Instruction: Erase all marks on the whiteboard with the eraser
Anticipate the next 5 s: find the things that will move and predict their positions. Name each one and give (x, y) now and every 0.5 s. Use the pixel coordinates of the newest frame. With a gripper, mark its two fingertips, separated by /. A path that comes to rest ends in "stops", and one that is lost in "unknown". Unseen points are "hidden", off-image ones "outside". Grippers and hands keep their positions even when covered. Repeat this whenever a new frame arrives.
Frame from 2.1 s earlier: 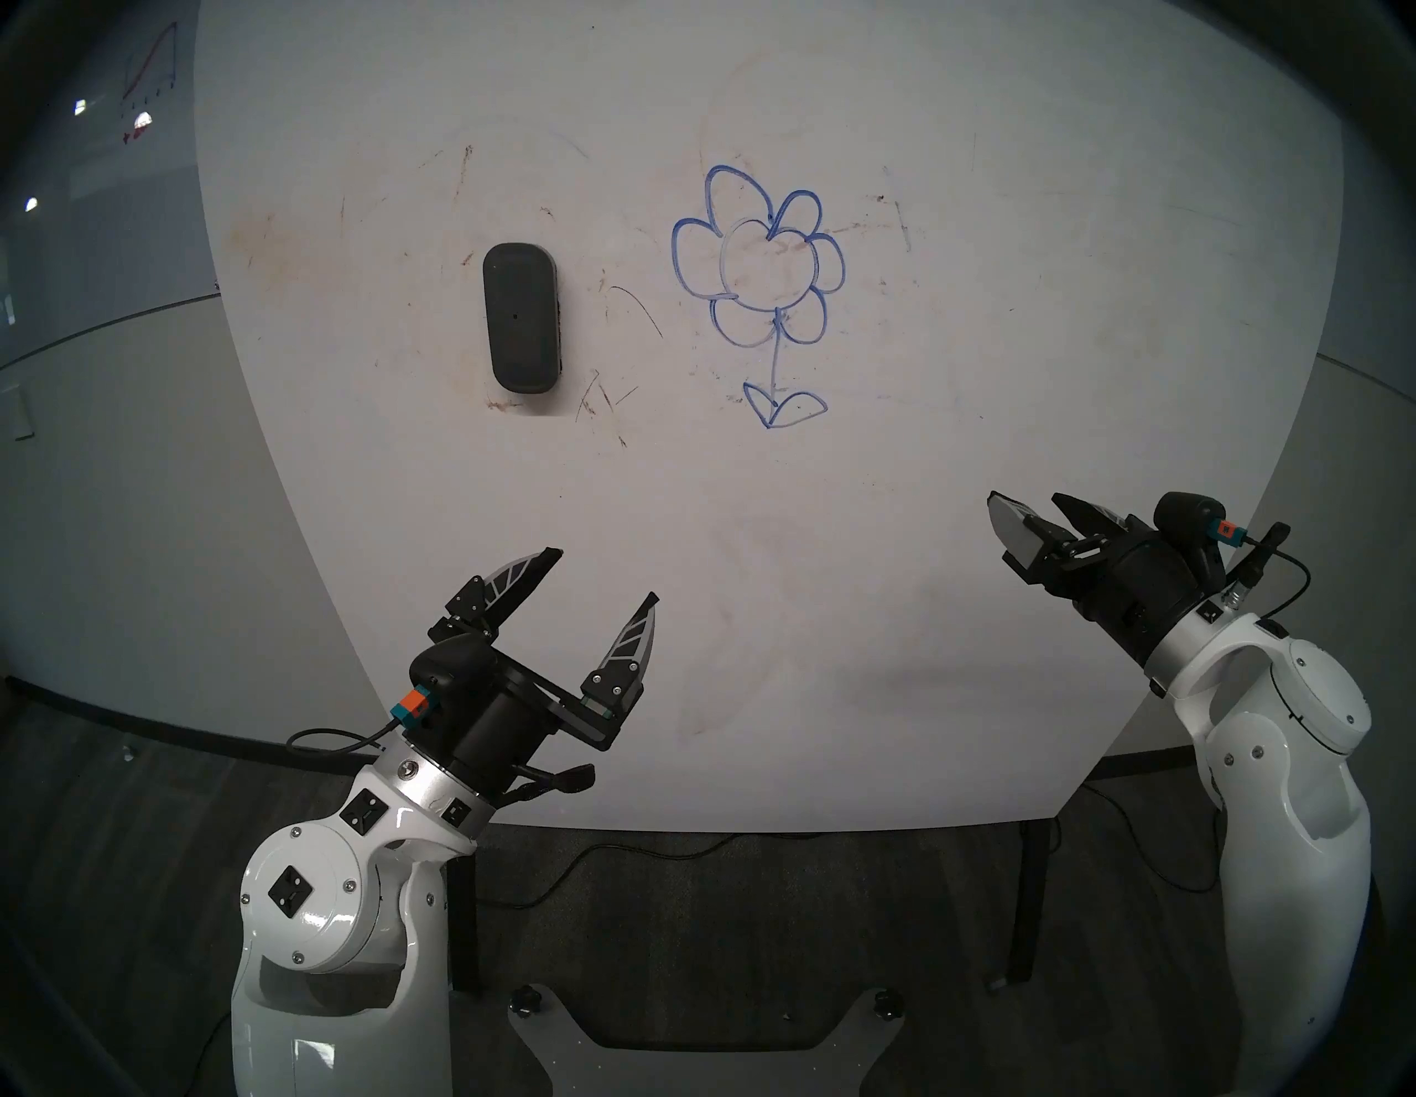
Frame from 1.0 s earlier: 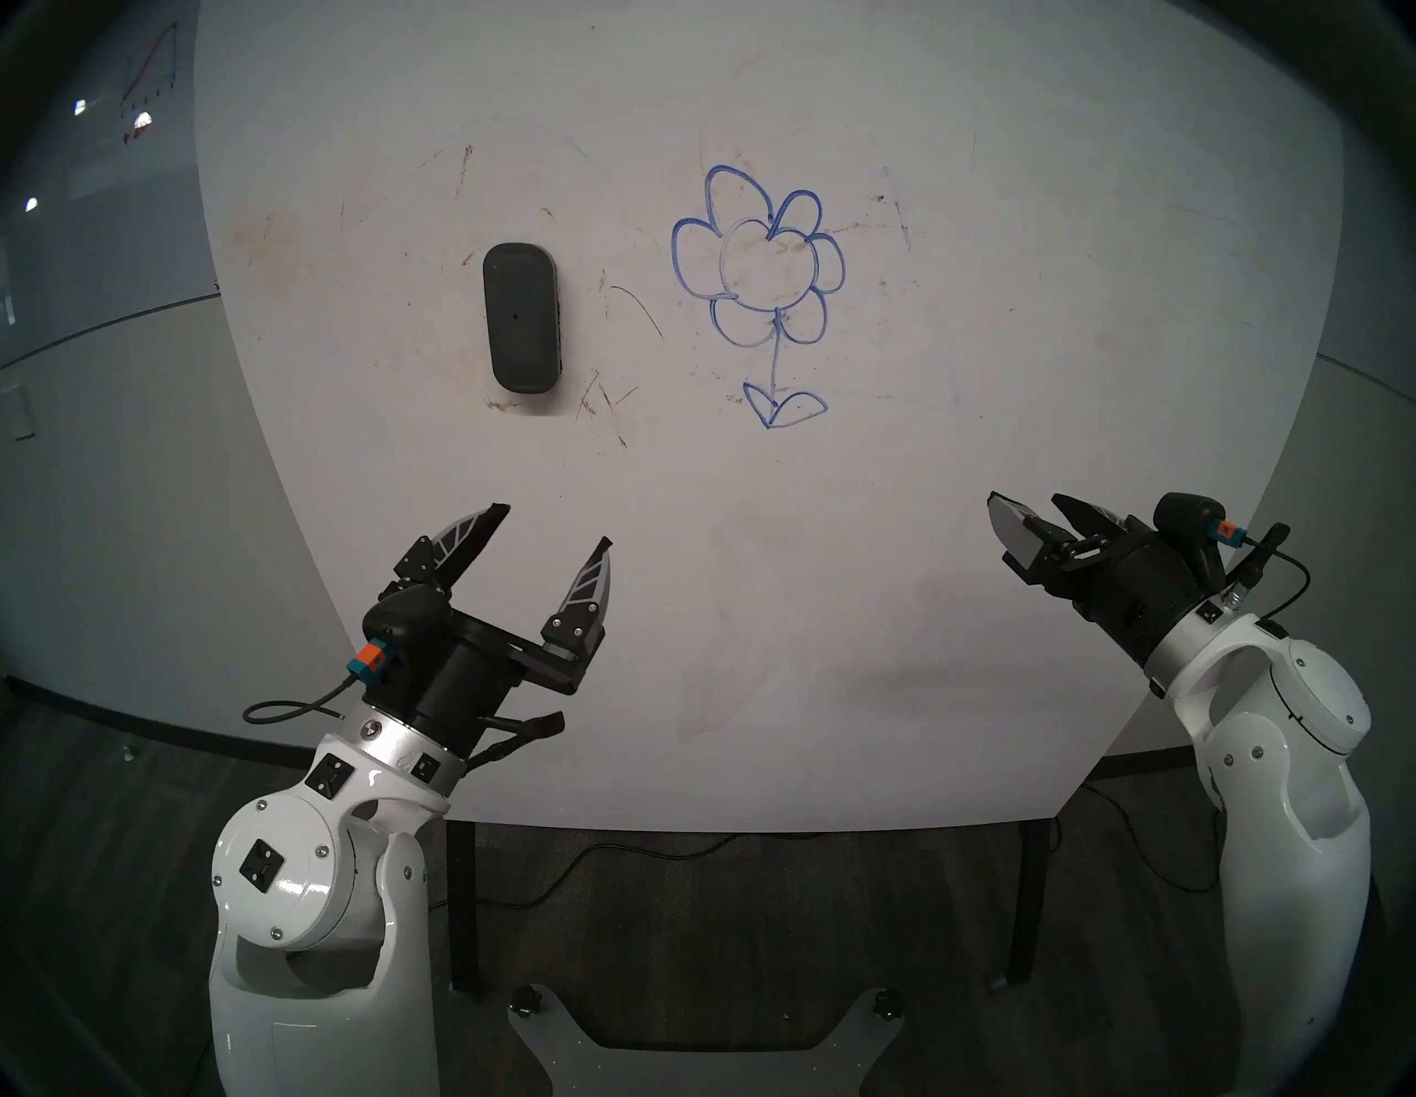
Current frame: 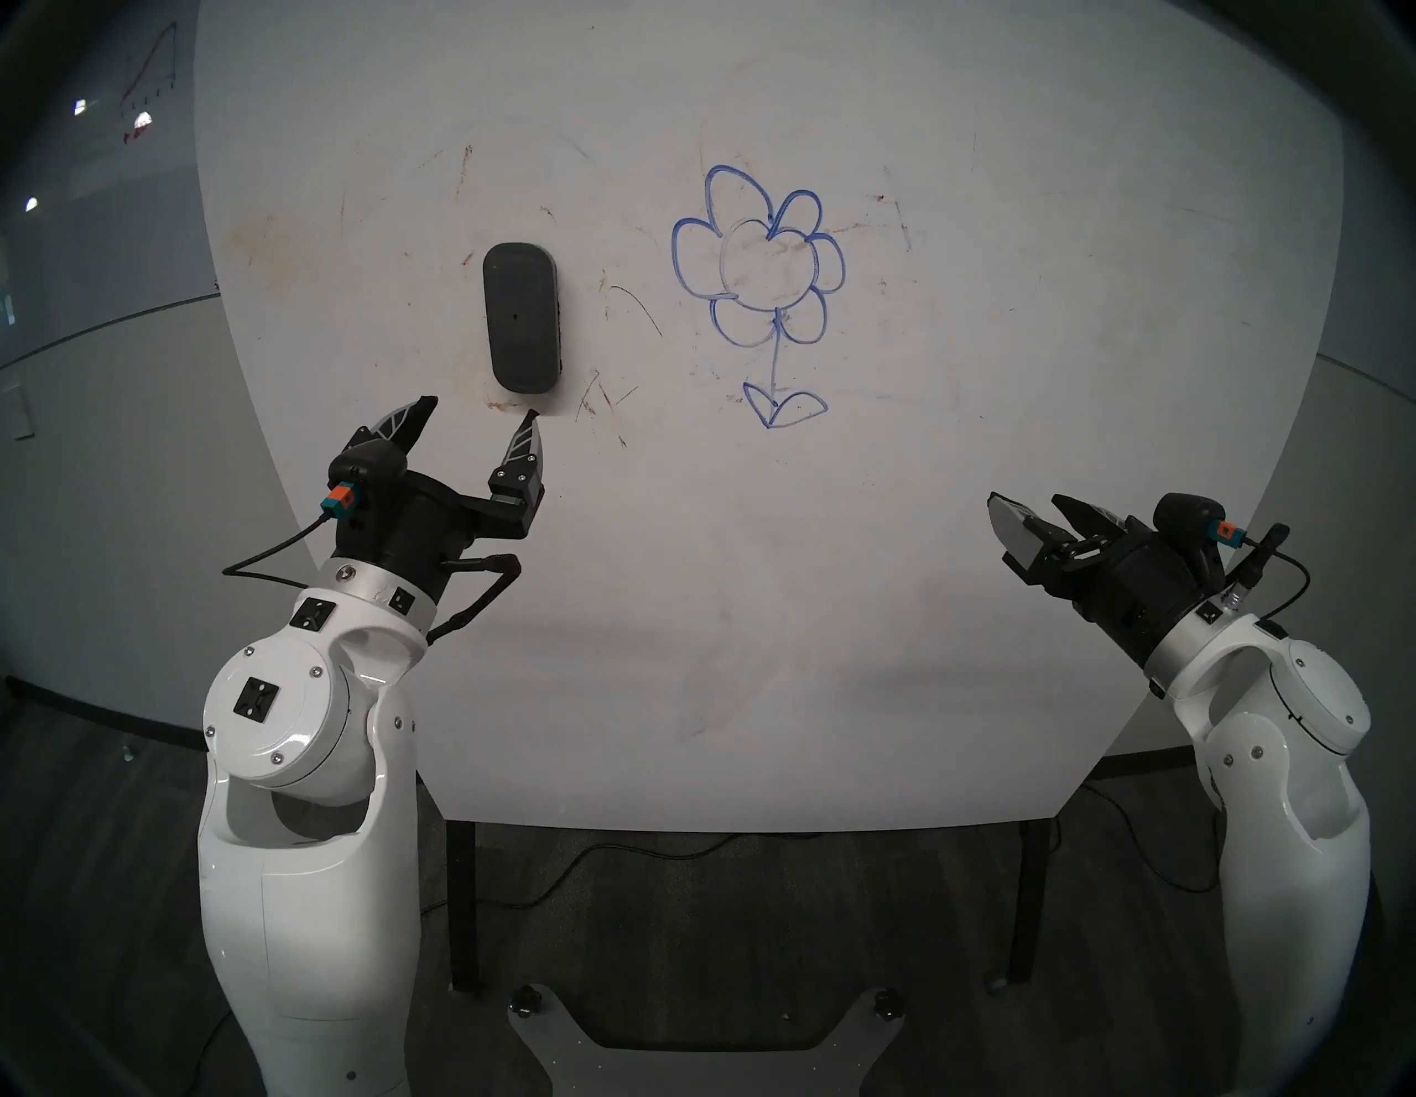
dark gray whiteboard eraser: (522, 318) (522, 318) (522, 318) (518, 307) (529, 290) (602, 296) (653, 253) (704, 210) (720, 194) (730, 192) (791, 256)
robot's left gripper: (436, 393)/(528, 407) (454, 346)/(544, 357) (472, 315)/(558, 324) (481, 285)/(566, 297) (508, 271)/(561, 279) (587, 279)/(635, 295) (651, 237)/(697, 260) (693, 190)/(739, 220) (702, 175)/(742, 210) (712, 175)/(748, 213) (774, 224)/(807, 267)

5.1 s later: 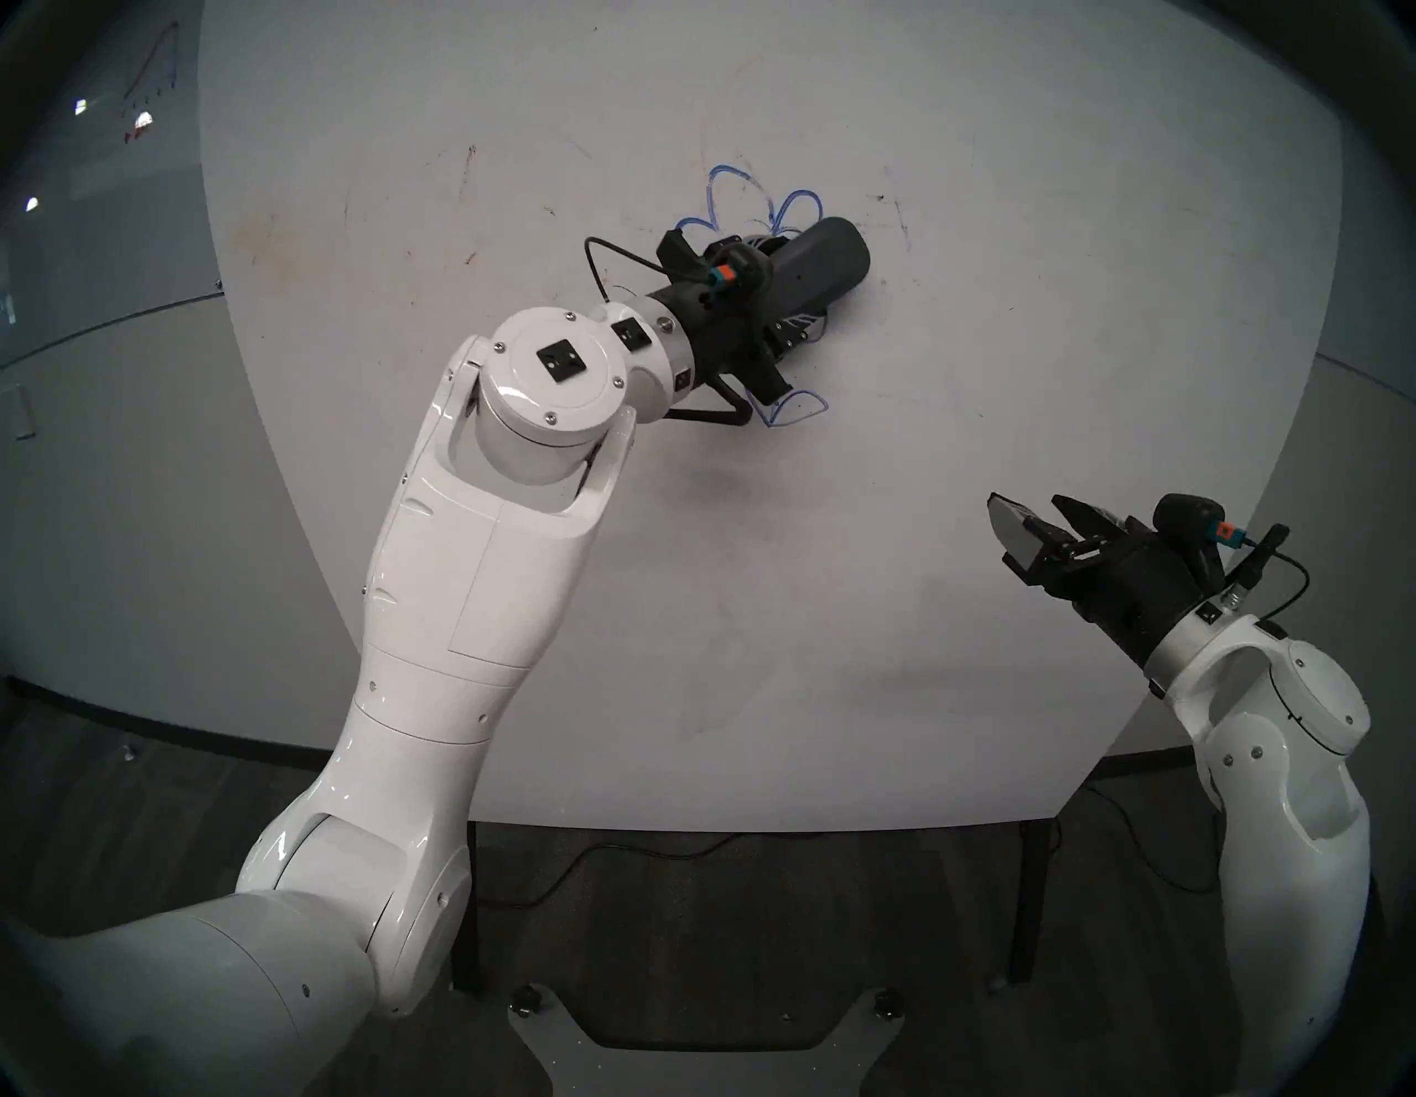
dark gray whiteboard eraser: (805, 272) (805, 310) (803, 316) (799, 304) (792, 253) (785, 186) (778, 194) (767, 225) (754, 303) (737, 351) (707, 295)
robot's left gripper: (789, 249)/(820, 292) (793, 289)/(821, 332) (791, 290)/(817, 334) (791, 282)/(813, 329) (782, 224)/(804, 274) (772, 153)/(795, 206) (773, 152)/(796, 204) (759, 195)/(781, 246) (751, 292)/(771, 339) (737, 334)/(757, 379) (683, 253)/(709, 299)

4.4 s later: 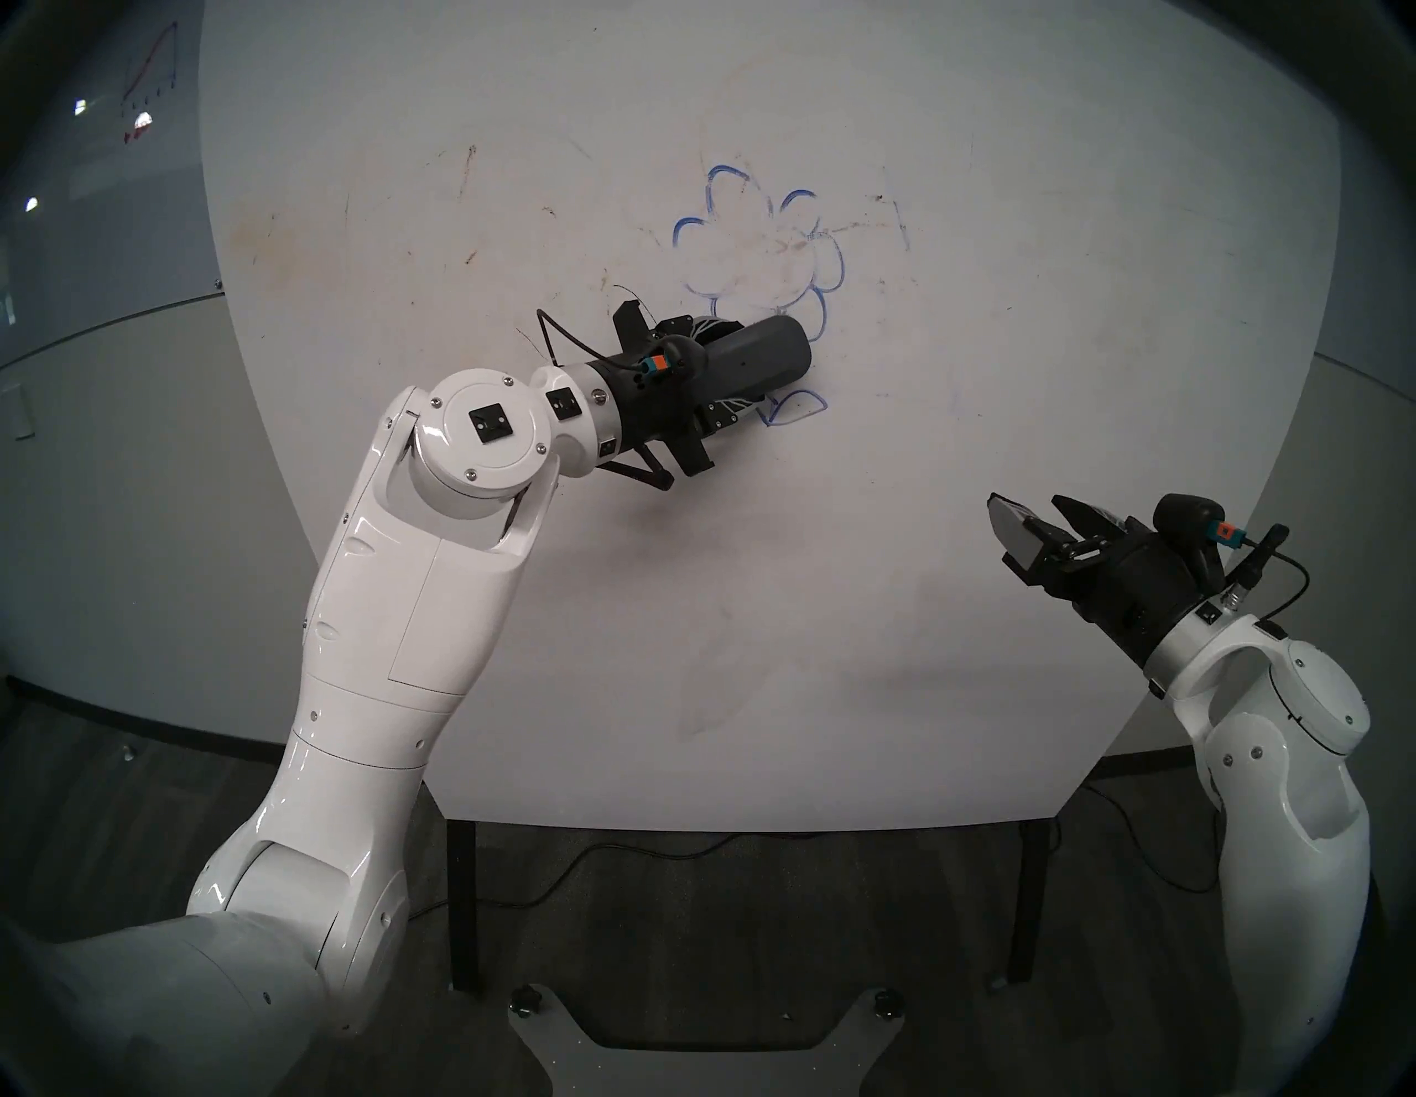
dark gray whiteboard eraser: (743, 363) (713, 307) (683, 251) (659, 206) (666, 218) (690, 267) (718, 342) (730, 403) (735, 435) (739, 424) (732, 365)
robot's left gripper: (739, 336)/(760, 380) (698, 274)/(722, 319) (657, 211)/(684, 258) (646, 176)/(673, 224) (651, 187)/(680, 234) (672, 229)/(702, 273) (718, 332)/(744, 374) (726, 383)/(749, 423) (729, 415)/(751, 455) (746, 421)/(765, 461) (756, 399)/(775, 441)

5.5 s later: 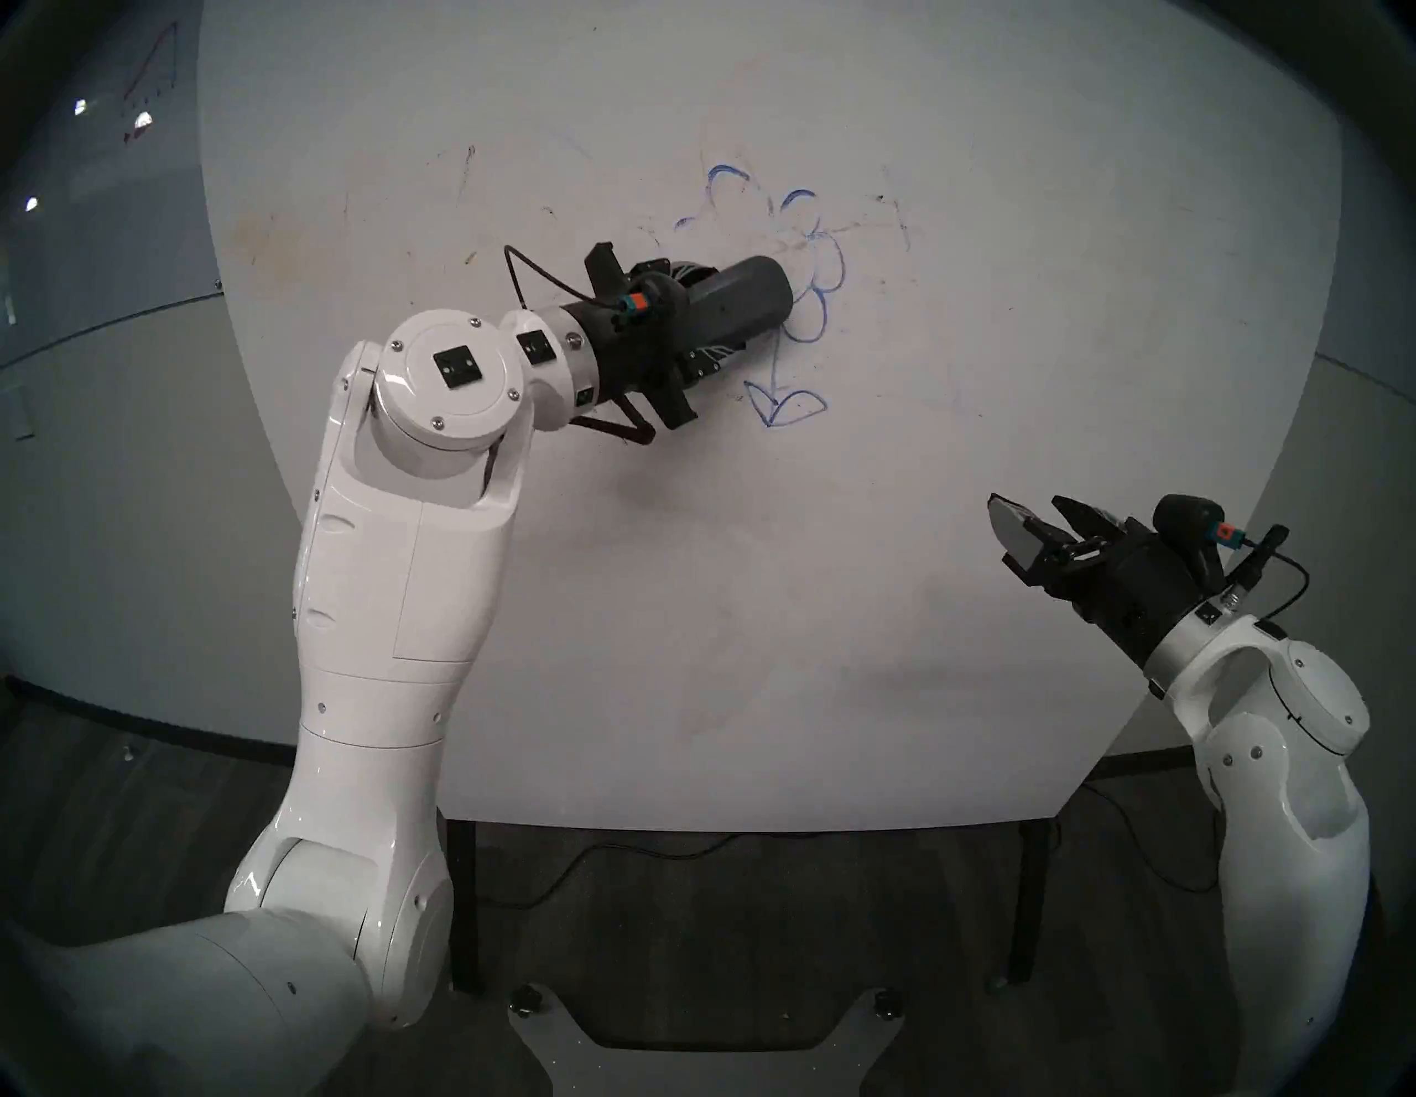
dark gray whiteboard eraser: (726, 307) (727, 224) (736, 169) (750, 146) (760, 144) (765, 151) (773, 191) (787, 281) (792, 346) (792, 378) (789, 380)
robot's left gripper: (719, 283)/(742, 330) (709, 182)/(735, 232) (718, 143)/(745, 192) (739, 114)/(766, 162) (747, 111)/(770, 161) (750, 117)/(772, 167) (764, 150)/(783, 202) (787, 254)/(801, 303) (790, 315)/(802, 362) (793, 355)/(801, 401) (793, 348)/(799, 394)

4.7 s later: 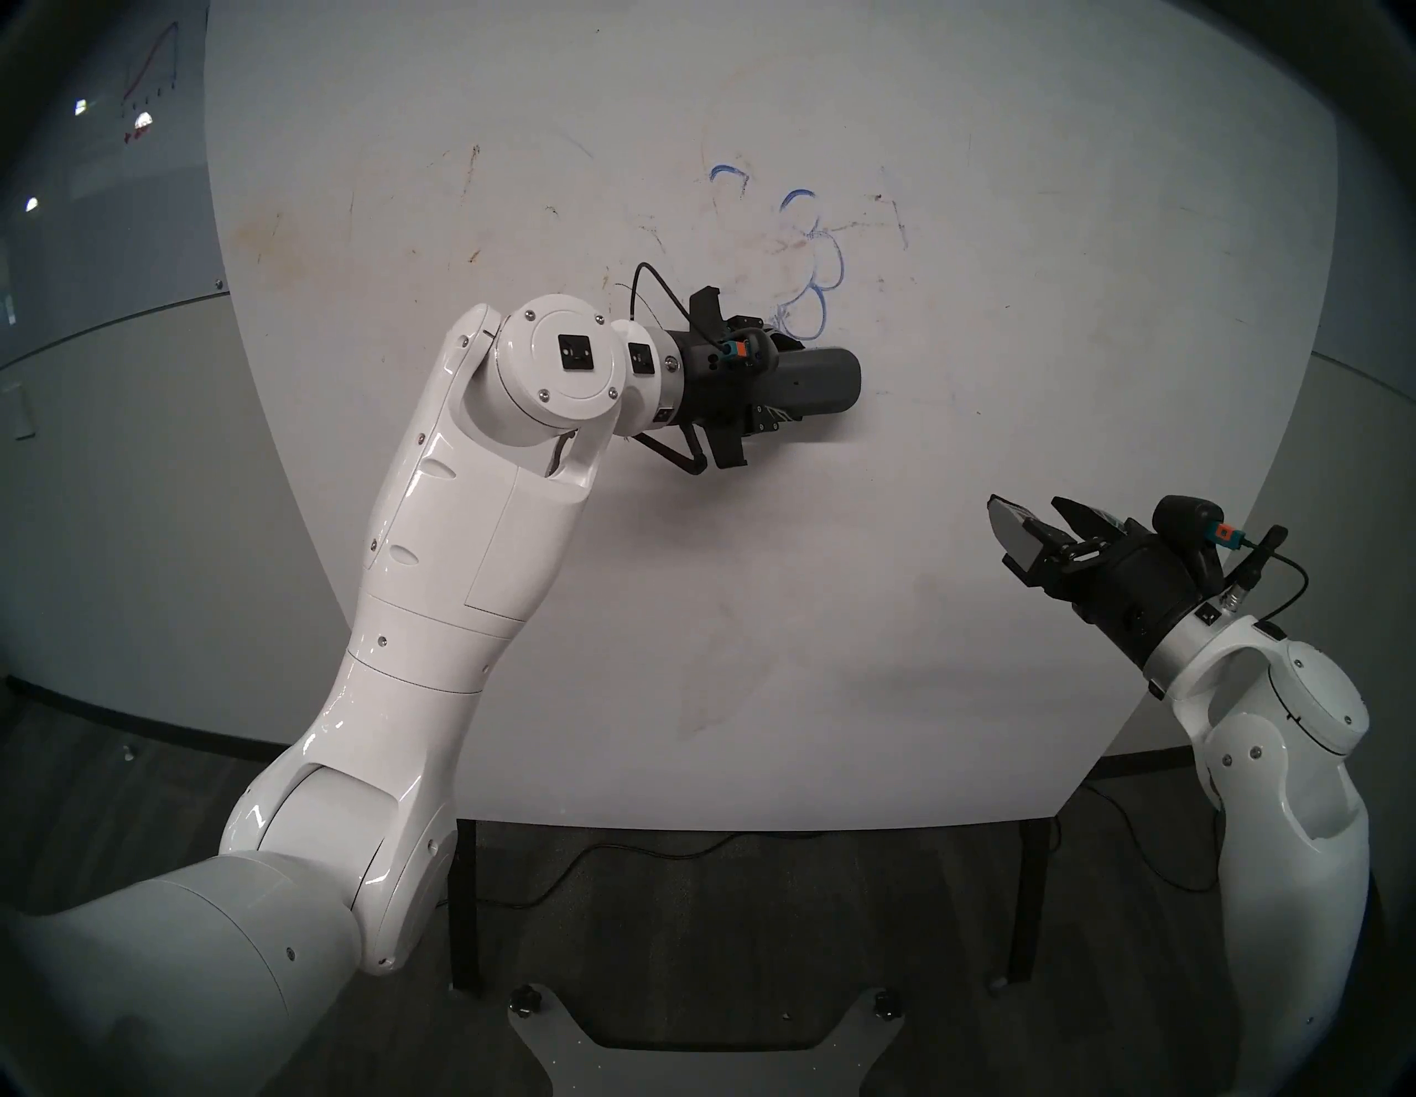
dark gray whiteboard eraser: (792, 383) (788, 378) (800, 320) (811, 262) (823, 203) (828, 181) (830, 181) (827, 197) (819, 219) (811, 241) (803, 283)
robot's left gripper: (793, 352)/(800, 398) (793, 347)/(798, 392) (805, 301)/(810, 349) (816, 255)/(821, 306) (822, 169)/(828, 224) (829, 142)/(832, 197) (828, 145)/(832, 200) (826, 157)/(833, 214) (818, 175)/(826, 232) (810, 202)/(818, 257) (804, 249)/(811, 302)

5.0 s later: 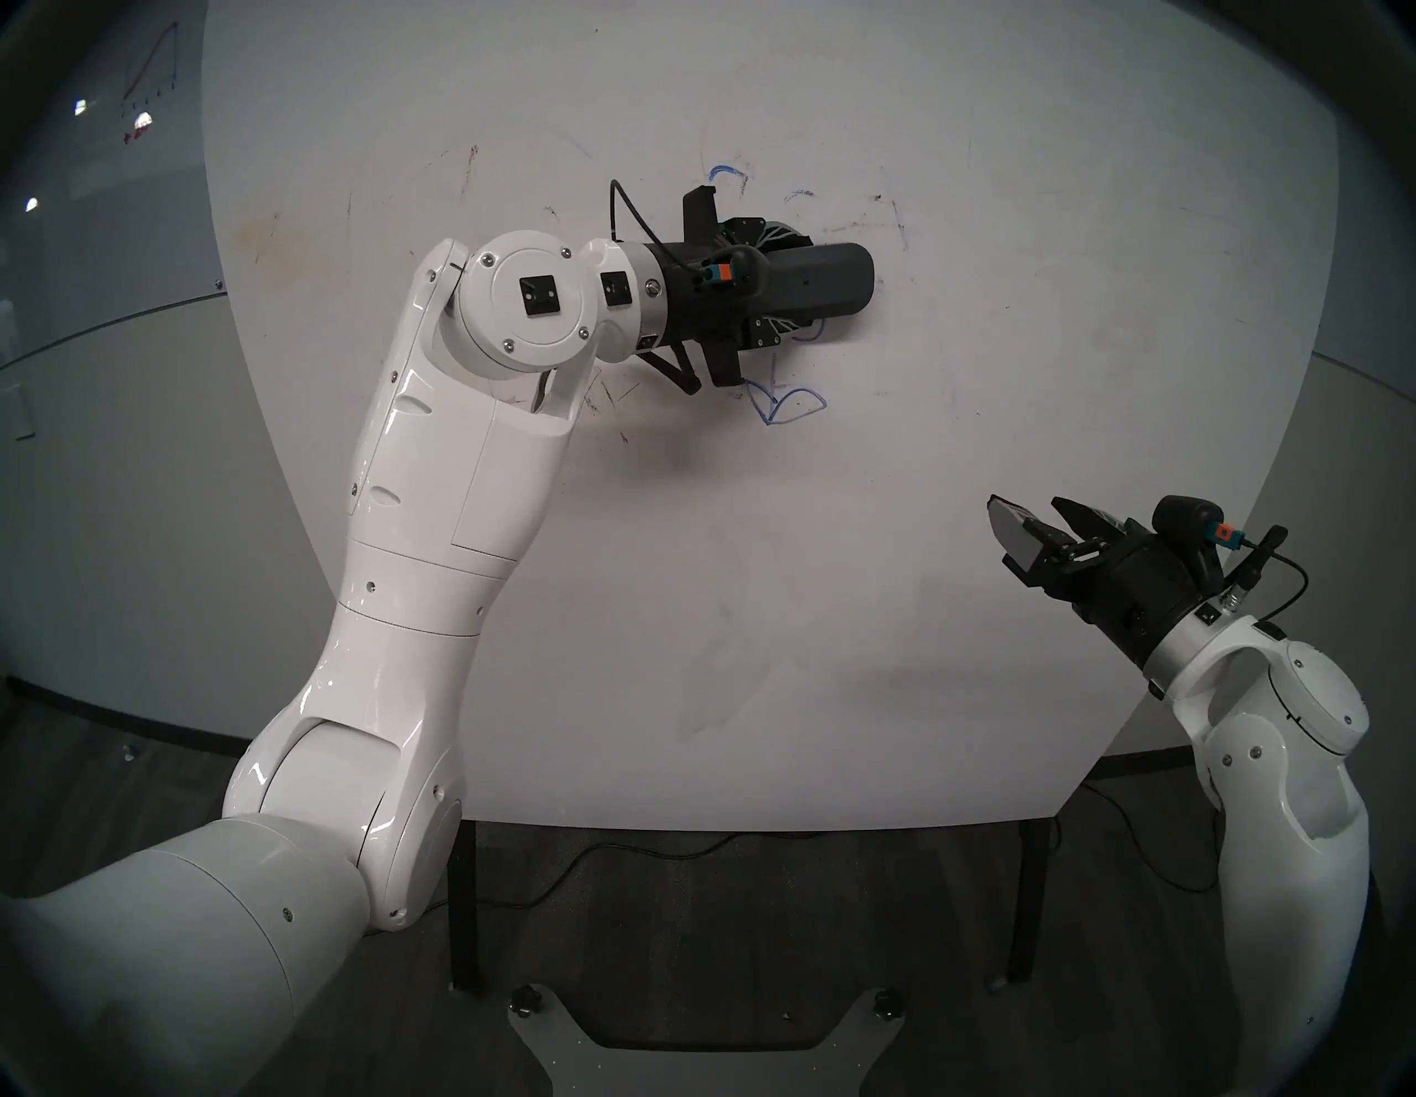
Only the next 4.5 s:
dark gray whiteboard eraser: (803, 283) (792, 305) (783, 325) (779, 345) (781, 378) (783, 398) (769, 389) (756, 380) (757, 349) (741, 295)
robot's left gripper: (804, 249)/(811, 302) (794, 271)/(800, 323) (787, 291)/(793, 342) (782, 313)/(788, 363) (785, 345)/(790, 393) (788, 366)/(792, 413) (788, 366)/(793, 414) (772, 357)/(778, 406) (768, 326)/(778, 382) (759, 259)/(773, 320)

